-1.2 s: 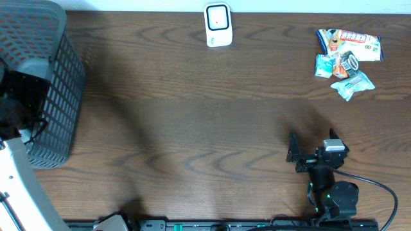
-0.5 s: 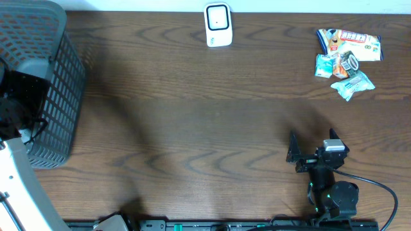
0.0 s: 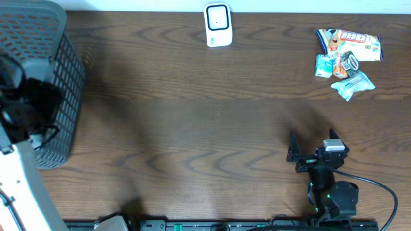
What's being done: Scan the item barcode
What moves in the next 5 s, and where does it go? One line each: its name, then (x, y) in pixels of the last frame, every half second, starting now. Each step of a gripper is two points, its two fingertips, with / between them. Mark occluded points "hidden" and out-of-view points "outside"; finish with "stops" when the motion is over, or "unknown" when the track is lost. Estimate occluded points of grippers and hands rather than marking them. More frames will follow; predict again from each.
robot's left gripper: (39, 134)/(56, 95) (78, 112)/(114, 94) (82, 146)/(118, 133) (92, 133)/(132, 133) (104, 124)/(142, 128) (105, 120)/(142, 124) (105, 123)/(140, 125) (111, 130)/(145, 132) stops

